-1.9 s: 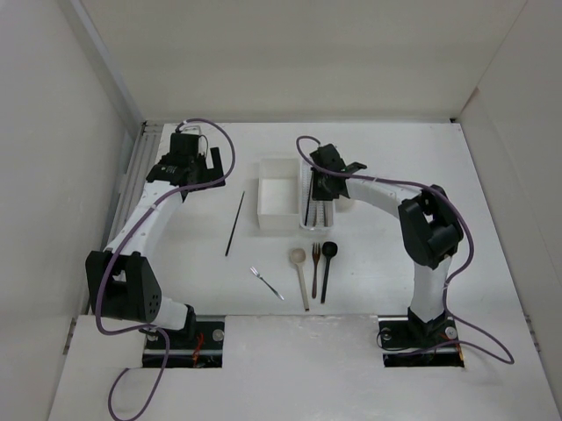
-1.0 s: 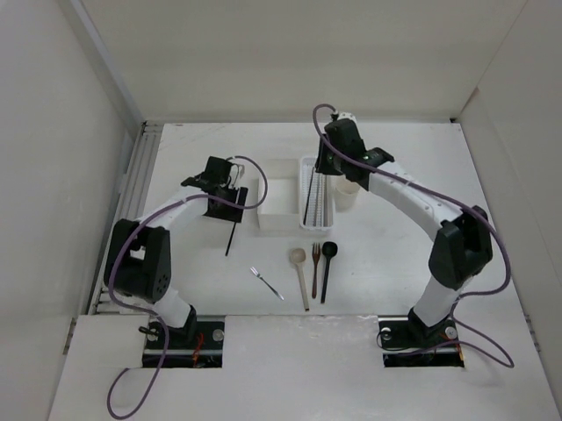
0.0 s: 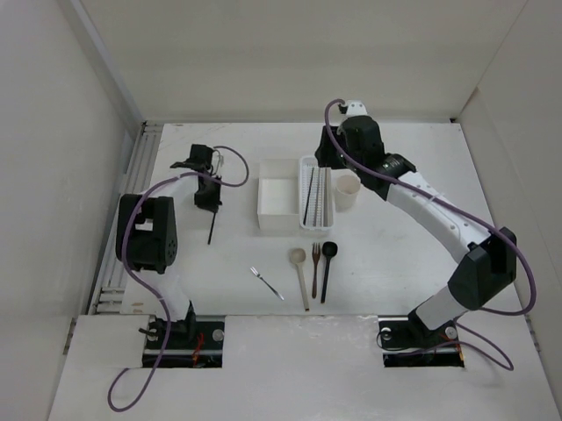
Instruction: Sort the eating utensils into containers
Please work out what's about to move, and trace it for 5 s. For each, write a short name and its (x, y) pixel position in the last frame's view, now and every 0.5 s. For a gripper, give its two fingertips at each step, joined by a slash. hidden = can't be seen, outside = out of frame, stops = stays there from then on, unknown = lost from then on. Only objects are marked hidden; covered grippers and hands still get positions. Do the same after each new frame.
black chopstick: (215, 210) (218, 107) (235, 125) (245, 132) (285, 131) (311, 155) (319, 188) (319, 189) (321, 193) stops
robot's left gripper: (217, 210)/(218, 210) (218, 107)/(220, 107) (237, 127)/(238, 127) (237, 135)/(246, 135) (212, 136)/(243, 132) (200, 154)/(232, 151) (200, 153)/(232, 150) (200, 154)/(232, 151) (201, 154)/(233, 151) (201, 155)/(233, 151) (202, 163)/(233, 157)
robot's right gripper: (316, 153)/(331, 152) (246, 155)/(264, 141) (230, 155)/(244, 149) (235, 153)/(235, 153) (281, 138)/(281, 138) (318, 178)/(318, 178) (318, 197)/(318, 197) (317, 200)/(318, 200) (316, 202)/(321, 202) (309, 181)/(327, 181) (334, 234)/(342, 234)

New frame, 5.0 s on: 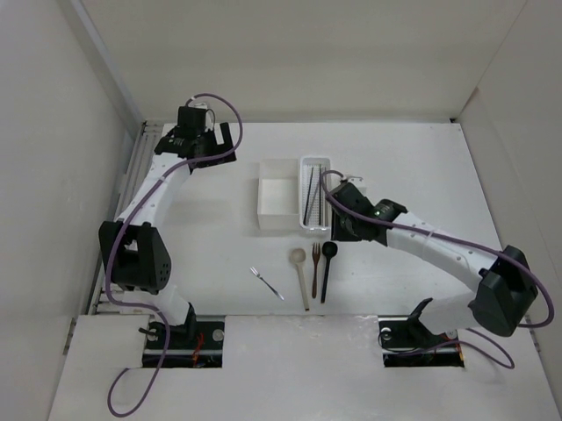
black spoon: (328, 271) (328, 271) (328, 271) (303, 198) (280, 168) (279, 180) (284, 195) stops
robot's left gripper: (202, 163)/(233, 157) (194, 161)/(224, 153) (194, 159)/(225, 151) (186, 159)/(218, 150) (167, 159)/(198, 146) (163, 164)/(193, 150) (165, 164)/(195, 150) (174, 162)/(203, 147) (167, 163)/(196, 147) (164, 168)/(192, 151) (166, 169)/(193, 152)
robot's right gripper: (334, 234)/(342, 234) (330, 263)/(340, 263) (323, 270)/(330, 270) (327, 238)/(328, 238) (267, 161)/(268, 161) (280, 176)/(280, 176) (276, 176)/(290, 174) (288, 205)/(299, 203) (289, 263)/(299, 261) (292, 281)/(308, 277) (300, 273)/(300, 273)

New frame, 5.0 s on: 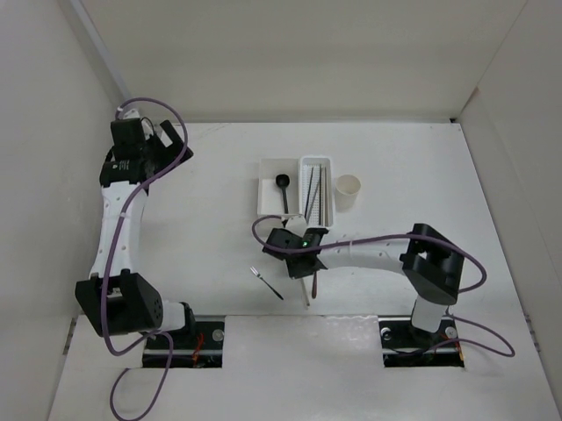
beige spoon: (301, 275) (270, 172) (281, 178) (279, 189) stops
brown wooden fork: (315, 270) (315, 270) (315, 270) (315, 270) (315, 270) (315, 270) (314, 270) (312, 256) (319, 187) (336, 166) hidden
robot's left gripper: (164, 169)/(191, 152) (152, 167)/(180, 150) (147, 169)/(176, 154) (145, 166)/(174, 151) (141, 163)/(171, 148) (121, 161)/(155, 145) (145, 181)/(180, 175) stops
robot's right gripper: (300, 271)/(300, 271) (269, 170)/(270, 170) (276, 174)/(277, 174) (275, 182)/(286, 181) (285, 177)/(307, 174) (316, 262)/(326, 261) (309, 270)/(318, 269) (312, 266)/(312, 266) (325, 167)/(325, 167) (346, 151)/(346, 151) (345, 169)/(345, 169)

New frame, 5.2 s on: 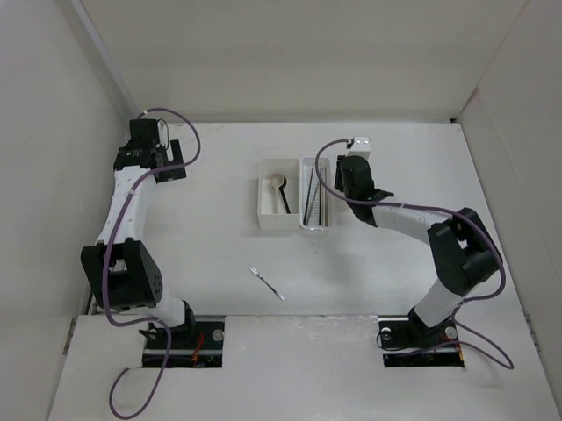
robot's right gripper: (341, 171)/(349, 172) (298, 160)/(325, 150) (263, 279)/(276, 263) (259, 298)/(270, 284) (258, 291)/(262, 287) (260, 286)/(260, 286) (268, 282)/(268, 282) (268, 280)/(268, 280) (268, 287)/(274, 282) (259, 284)/(264, 278) (275, 292)/(281, 286)

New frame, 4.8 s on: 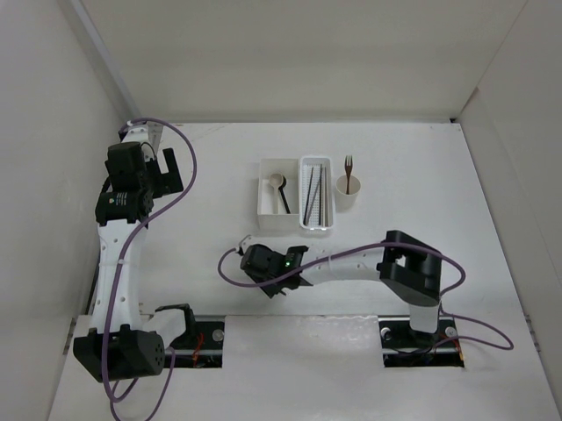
small silver fork: (269, 280) (269, 280) (262, 280) (264, 280) (266, 280) (264, 281) (263, 281) (263, 281) (262, 277) (326, 175) (350, 154)
robot's right gripper: (267, 288)/(273, 281) (271, 292)/(276, 286) (264, 287)/(264, 287) (269, 285)/(269, 285) (272, 283)/(272, 283) (272, 281)/(272, 281) (269, 282)/(273, 279) (265, 289)/(270, 284) (264, 284)/(264, 284) (305, 181)/(305, 181) (357, 161)/(357, 161)

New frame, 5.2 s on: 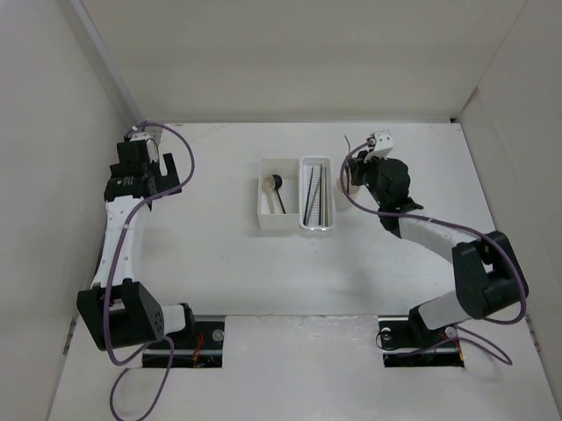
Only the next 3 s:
small silver fork: (351, 158) (348, 164) (347, 172) (342, 182) stops
robot's left gripper: (137, 194)/(172, 187) (135, 195)/(169, 187) (134, 194)/(168, 186) (134, 194)/(169, 186) (133, 189)/(168, 181) (126, 188)/(162, 176) (126, 188)/(162, 176)
robot's right gripper: (349, 159)/(349, 159) (344, 164)/(344, 164) (345, 171)/(349, 170) (353, 154)/(371, 150) (438, 158)/(469, 172) (487, 189)/(519, 215) (484, 192)/(515, 218)

